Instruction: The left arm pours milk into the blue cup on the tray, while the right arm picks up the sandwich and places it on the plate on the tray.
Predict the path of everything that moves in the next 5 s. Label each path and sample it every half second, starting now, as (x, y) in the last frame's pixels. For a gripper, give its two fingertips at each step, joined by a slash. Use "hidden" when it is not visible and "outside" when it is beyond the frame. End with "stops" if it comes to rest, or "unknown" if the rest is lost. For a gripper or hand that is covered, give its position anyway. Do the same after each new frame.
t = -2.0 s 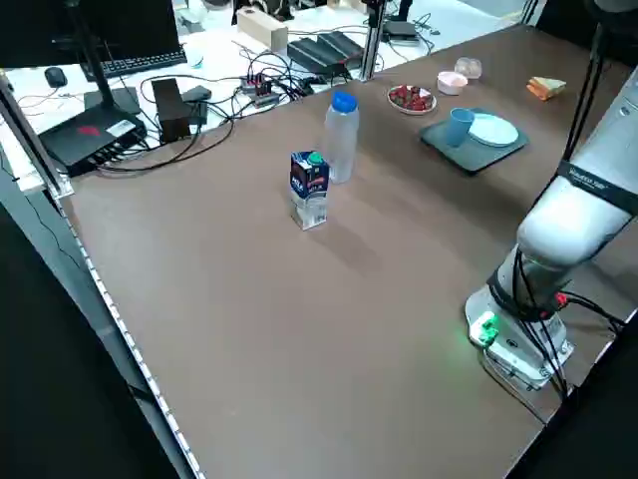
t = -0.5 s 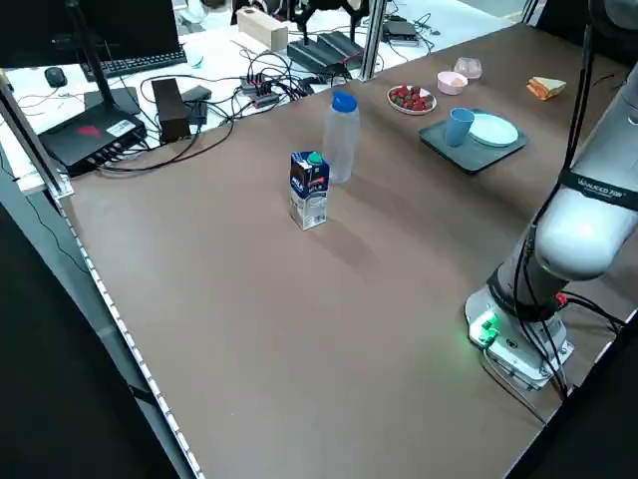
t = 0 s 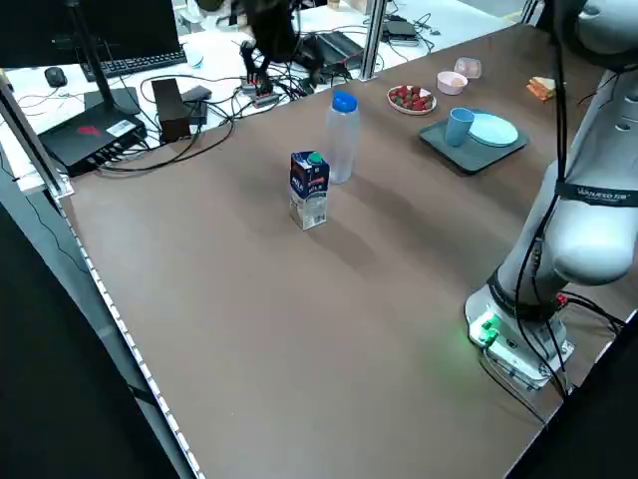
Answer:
robot's left gripper: (311, 88)/(270, 90) (276, 161)/(243, 156) (269, 184)/(239, 178) (269, 177)/(240, 169) (270, 180)/(244, 164) (294, 204)/(272, 189) (295, 211)/(272, 196) (297, 214)/(275, 199) (302, 214)/(280, 198) (303, 206)/(280, 191) (317, 195)/(295, 180)
robot's right gripper: (559, 40)/(550, 45) (542, 70)/(534, 74) (544, 81)/(536, 85) (546, 87)/(542, 89) (547, 83)/(545, 84) (535, 64)/(534, 65) (504, 95)/(501, 97) (489, 107)/(485, 108) (488, 113)/(485, 113) (489, 109)/(481, 111) (493, 78)/(486, 79)

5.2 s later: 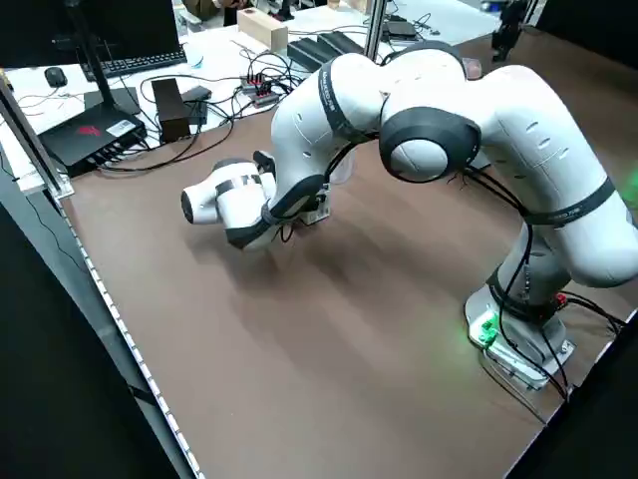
blue and white milk carton: (311, 188) (311, 161) (311, 135) (322, 101) (377, 37) (415, 49) (432, 76) (439, 93) (441, 98) (444, 103) (439, 94)
robot's left gripper: (321, 196)/(300, 181) (326, 190)/(311, 180) (319, 176)/(306, 166) (319, 104)/(304, 95) (377, 37)/(360, 34) (417, 57)/(399, 54) (437, 86)/(420, 82) (437, 108)/(422, 102) (441, 115)/(427, 108) (444, 114)/(430, 107) (446, 115)/(432, 107)
robot's right gripper: (504, 59)/(497, 60) (549, 7)/(546, 7) outside outside stops

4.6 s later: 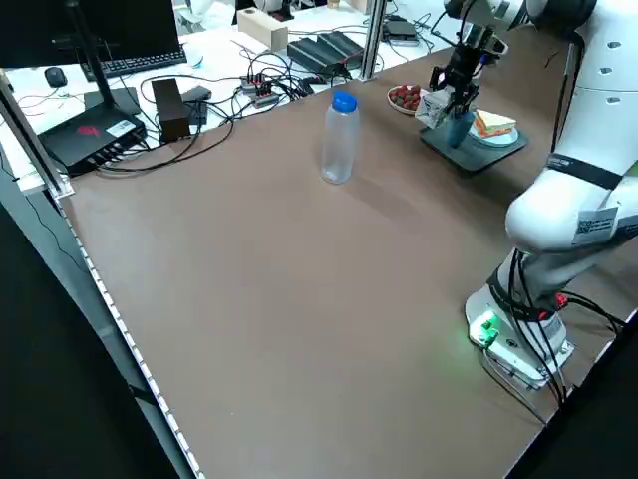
blue and white milk carton: (445, 104) (437, 91) (428, 75) (407, 41) (385, 52) (363, 102) (341, 152) (326, 177) (316, 185) stops
robot's left gripper: (444, 113)/(431, 106) (446, 114)/(433, 107) (430, 90)/(416, 83) (409, 45)/(389, 43) (381, 31)/(362, 31) (332, 103)/(318, 97) (327, 168)/(317, 158) (331, 189)/(320, 178) (325, 193)/(310, 178) (317, 204)/(298, 186) (277, 201)/(252, 182)

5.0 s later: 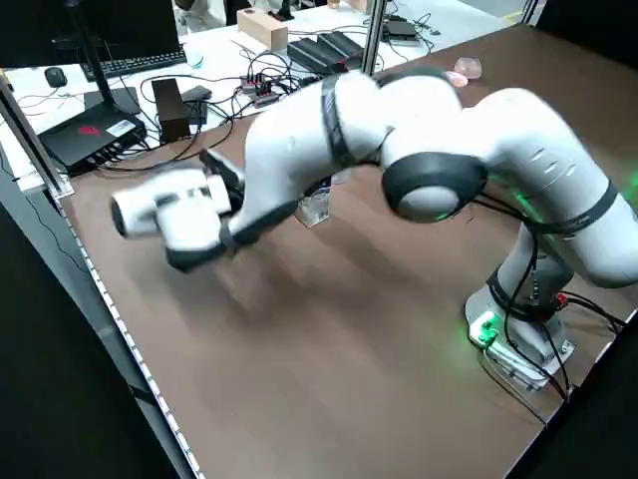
robot's left gripper: (277, 201)/(252, 182) (283, 94)/(256, 79) (344, 58)/(314, 54) (383, 49)/(349, 47) (390, 39)/(357, 37) (389, 20)/(364, 23) outside/(368, 3) (393, 0)/(368, 4) (386, 10)/(361, 11) (391, 13)/(366, 16) (397, 7)/(373, 15)

